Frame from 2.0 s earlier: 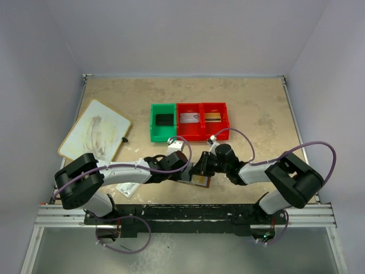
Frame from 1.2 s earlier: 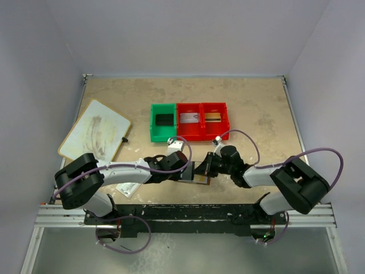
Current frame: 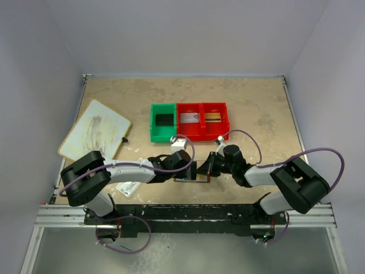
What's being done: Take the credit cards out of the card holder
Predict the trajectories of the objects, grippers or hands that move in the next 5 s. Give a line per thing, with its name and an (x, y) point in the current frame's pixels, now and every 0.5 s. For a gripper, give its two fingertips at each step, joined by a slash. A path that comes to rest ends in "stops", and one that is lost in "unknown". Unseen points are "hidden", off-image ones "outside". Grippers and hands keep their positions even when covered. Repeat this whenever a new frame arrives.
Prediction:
black credit card: (192, 170) (192, 170) (192, 169) (193, 168) (195, 165) (196, 161) (194, 151) (190, 138) (171, 122) (163, 120) hidden
left gripper: (185, 172)/(185, 176) (185, 173)/(185, 176) (185, 173)/(185, 176) (185, 173)/(185, 176) (183, 173)/(183, 176) (173, 170)/(175, 173) (134, 149)/(154, 154) (97, 132)/(132, 133) (81, 138)/(118, 122) (79, 139)/(115, 122) (77, 140)/(112, 122)
right gripper: (197, 170)/(196, 172) (195, 168)/(194, 171) (196, 167)/(195, 169) (197, 165)/(196, 167) (199, 162)/(198, 165) (200, 159)/(199, 161) (198, 151)/(197, 154) (194, 140)/(193, 142) (173, 121)/(172, 123) (162, 118)/(161, 120) (160, 119)/(159, 121)

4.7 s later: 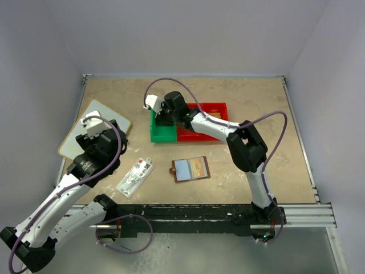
left gripper: (79, 139)/(115, 122) (74, 141)/(110, 122) (66, 145)/(100, 123) (65, 146)/(98, 124) (65, 146)/(99, 124) (67, 145)/(101, 123) (69, 143)/(103, 123) (78, 138)/(113, 122) (88, 139)/(121, 124) (143, 151)/(155, 147) (182, 161)/(180, 165)
right gripper: (161, 118)/(160, 120) (159, 119)/(158, 121) (157, 120)/(156, 122) (156, 119)/(153, 123) (155, 117)/(151, 123) (161, 111)/(160, 120) (170, 103)/(173, 115) (194, 103)/(192, 116) (182, 112)/(179, 125) (201, 138)/(193, 151) (212, 157)/(201, 170)

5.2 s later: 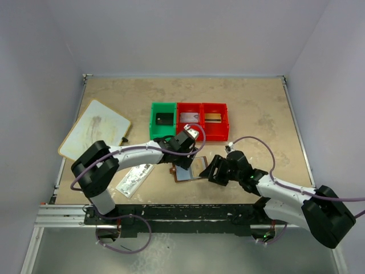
brown card holder: (191, 169) (193, 168) (199, 169) (201, 172) (201, 173) (201, 174) (200, 174) (199, 174) (198, 174) stops
left gripper: (187, 166)/(184, 168) (188, 173)/(185, 176) (210, 187)/(205, 194) (212, 190)/(207, 197) (195, 168)/(192, 174) (194, 161)/(192, 166) (194, 163)/(192, 167) (193, 165)/(190, 168) (190, 166)/(188, 170) stops
right gripper: (212, 160)/(200, 175) (212, 152)/(200, 166) (209, 146)/(206, 158) (209, 145)/(207, 158) (210, 153)/(203, 163) (209, 159)/(201, 165) (206, 164)/(201, 168) (204, 166)/(200, 170) (202, 167)/(199, 170) (199, 166)/(197, 169) (199, 168)/(198, 170)

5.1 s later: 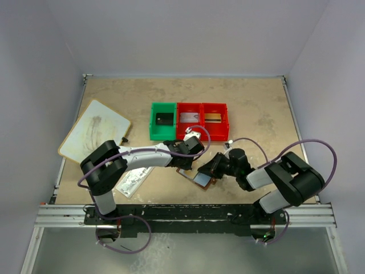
gold credit card: (190, 169) (191, 169) (193, 169) (198, 170) (198, 170) (198, 171) (198, 171) (197, 171) (198, 171) (200, 171) (201, 170)

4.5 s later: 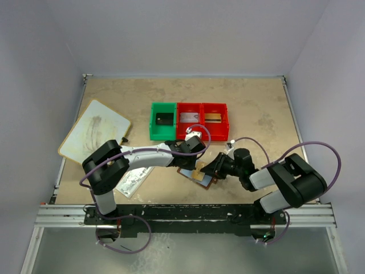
gold credit card: (200, 171) (201, 170) (205, 167) (209, 161) (211, 150) (212, 136) (213, 122) (212, 119) hidden hidden hidden
left gripper: (193, 166)/(190, 170) (193, 166)/(190, 170) (192, 166)/(190, 170) (190, 164)/(188, 168) (174, 156)/(178, 158) (148, 144)/(164, 144) (122, 132)/(150, 129) (112, 127)/(143, 123) (107, 127)/(140, 122) stops
right gripper: (201, 169)/(201, 171) (203, 168)/(203, 170) (207, 165)/(207, 167) (211, 160)/(210, 162) (213, 150)/(213, 152) (214, 137)/(214, 139) (216, 123)/(216, 126) (210, 119)/(210, 121) (207, 117)/(206, 119) stops

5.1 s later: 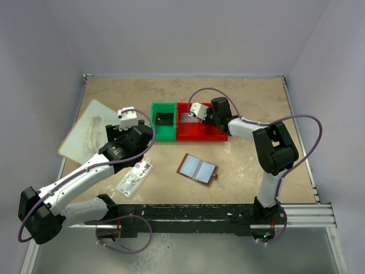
left gripper: (108, 127)/(141, 122) (109, 127)/(142, 122) (110, 127)/(143, 123) (110, 127)/(143, 123) (110, 127)/(143, 123) (111, 127)/(143, 123) (111, 127)/(143, 123) (106, 127)/(140, 122) (99, 130)/(135, 122) (96, 131)/(133, 122) (95, 131)/(133, 122)
right gripper: (206, 119)/(206, 122) (207, 121)/(207, 123) (208, 122)/(208, 124) (209, 122)/(209, 125) (209, 120)/(208, 126) (209, 119)/(208, 127) (218, 102)/(224, 115) (228, 112)/(220, 130) (215, 134)/(207, 154) (199, 143)/(196, 163) (190, 150)/(189, 165)

